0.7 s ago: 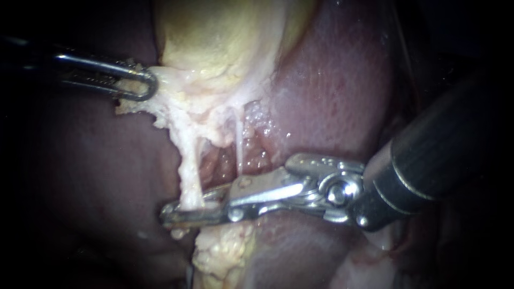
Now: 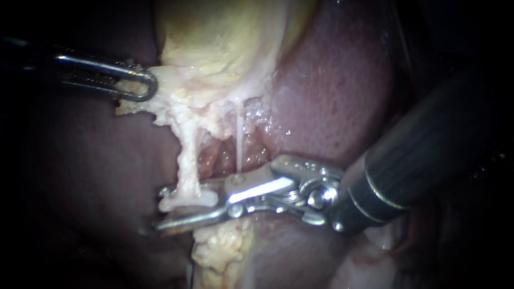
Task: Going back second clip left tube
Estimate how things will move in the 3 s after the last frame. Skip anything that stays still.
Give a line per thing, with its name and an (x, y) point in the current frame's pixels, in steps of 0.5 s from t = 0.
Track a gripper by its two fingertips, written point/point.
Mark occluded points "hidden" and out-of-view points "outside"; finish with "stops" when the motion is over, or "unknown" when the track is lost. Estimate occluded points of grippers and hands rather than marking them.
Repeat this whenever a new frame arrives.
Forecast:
white surgical clip: (188, 200) (193, 176) (197, 174) (200, 179) (202, 181) (204, 181) (216, 186)
white surgical clip: (193, 217) (197, 193) (200, 190) (203, 192) (205, 193) (205, 193) (217, 198)
yellow gallbladder with ducts: (221, 67) (221, 65) (221, 65) (221, 66) (221, 67) (222, 67) (231, 68)
left gripper: (157, 84)/(153, 92) (157, 86)/(153, 93) (156, 86)/(152, 93) (154, 86)/(150, 93) (153, 86)/(149, 93) (155, 87)/(151, 94) (184, 100)/(179, 108)
right gripper: (161, 193)/(150, 230) (171, 162)/(164, 199) (187, 158)/(182, 198) (203, 162)/(200, 204) (243, 156)/(242, 204) (294, 138)/(294, 189) (303, 136)/(304, 188)

